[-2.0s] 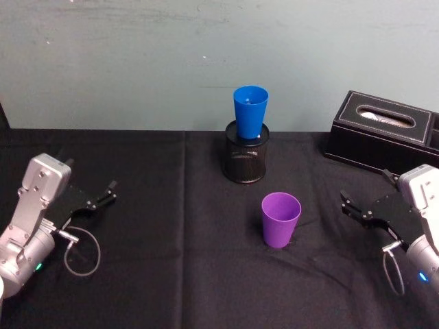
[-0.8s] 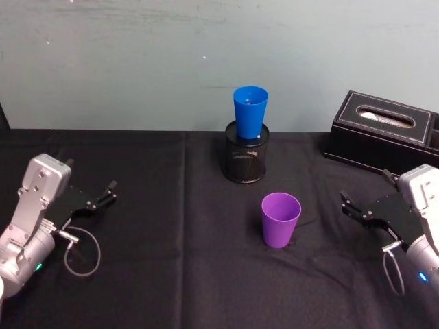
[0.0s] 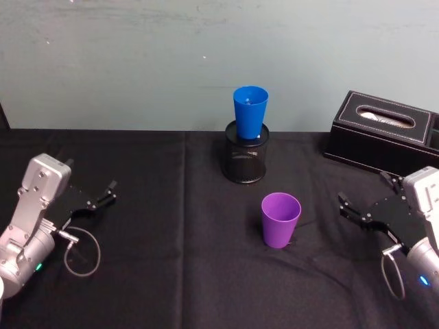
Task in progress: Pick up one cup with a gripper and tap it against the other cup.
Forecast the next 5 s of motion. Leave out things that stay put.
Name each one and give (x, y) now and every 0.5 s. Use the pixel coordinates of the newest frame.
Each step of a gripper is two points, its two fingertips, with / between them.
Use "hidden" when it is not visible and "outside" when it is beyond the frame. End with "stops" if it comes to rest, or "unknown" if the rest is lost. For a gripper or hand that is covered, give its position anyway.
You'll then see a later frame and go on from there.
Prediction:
robot's right gripper: (342, 198)/(381, 177) (336, 208)/(375, 188) (327, 222)/(366, 202) (311, 231)/(348, 211) (293, 239)/(329, 218) (281, 246)/(315, 222) (278, 242)/(312, 219) (278, 243)/(312, 219) (278, 243)/(312, 219) (275, 242)/(309, 219) (271, 232)/(304, 209)

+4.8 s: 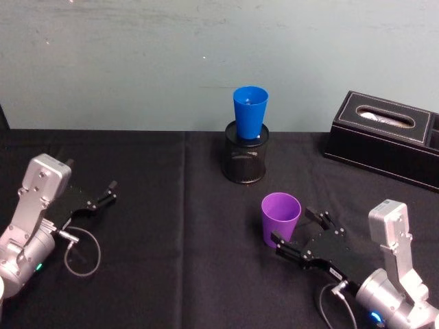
purple plastic cup: (280, 219) (280, 219) (280, 219) (280, 219) (280, 219) (280, 218) (280, 218) (280, 218) (280, 218) (281, 215) (283, 209)
robot's right gripper: (273, 237)/(306, 213) (268, 230)/(300, 207) (265, 225)/(296, 203) (260, 222)/(291, 200) (261, 222)/(291, 201) (264, 219)/(288, 202) (265, 219)/(287, 203) (265, 219)/(287, 203) (265, 219)/(287, 203) (265, 217)/(288, 201) (267, 211)/(290, 194)

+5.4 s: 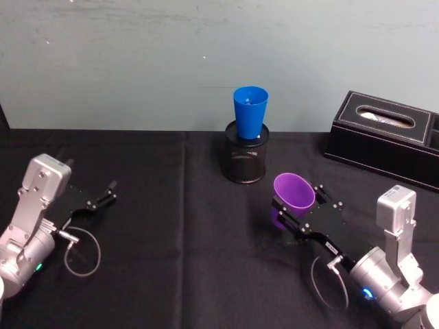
purple plastic cup: (292, 199) (289, 183) (287, 167) (285, 150) (281, 134) (277, 125) (273, 119) (268, 116) (265, 114) (264, 114) (266, 121)
robot's right gripper: (275, 201)/(300, 185) (277, 196)/(302, 180) (273, 171)/(298, 156) (269, 148)/(293, 134) (265, 135)/(290, 120) (261, 125)/(285, 111) (257, 119)/(281, 104) (252, 117)/(275, 102) (249, 114)/(272, 98) (248, 114)/(271, 99) (251, 121)/(273, 105)

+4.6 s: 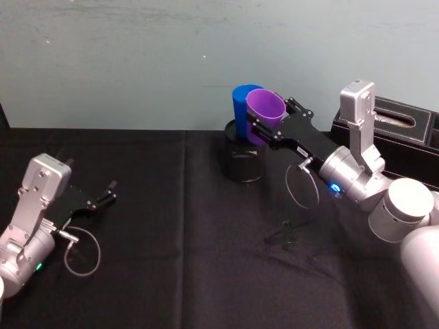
purple plastic cup: (264, 115) (266, 123) (270, 133) (272, 136) (274, 140) (274, 144) (273, 147) (275, 159) (279, 177) (281, 193) (283, 207)
robot's right gripper: (249, 115)/(271, 100) (250, 123)/(273, 107) (254, 134)/(276, 117) (258, 142)/(281, 124) (258, 141)/(281, 124) (258, 140)/(281, 123) (257, 143)/(280, 126) (262, 162)/(284, 144) (267, 177)/(289, 160) (264, 197)/(286, 179) (268, 208)/(289, 190)

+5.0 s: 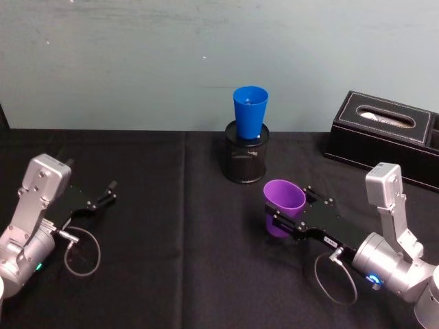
purple plastic cup: (283, 207) (282, 211) (281, 214) (280, 216) stops
robot's right gripper: (268, 208)/(289, 190) (267, 212)/(288, 194) (265, 214)/(286, 197) (264, 217)/(285, 199) (264, 217)/(284, 200) (264, 218)/(284, 200) (264, 217)/(284, 200) (264, 217)/(284, 200) (264, 217)/(284, 200) (264, 217)/(284, 200) (261, 221)/(288, 198)

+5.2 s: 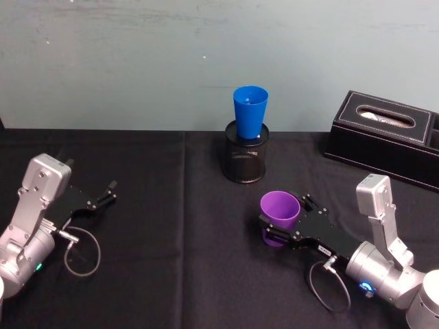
robot's right gripper: (261, 221)/(289, 197) (261, 220)/(289, 196) (264, 213)/(293, 187) (266, 207)/(295, 180) (273, 201)/(303, 179) (293, 189)/(328, 172) (309, 184)/(347, 172) (312, 188)/(351, 178) (313, 193)/(351, 184) (309, 194)/(346, 186) (305, 192)/(342, 183)

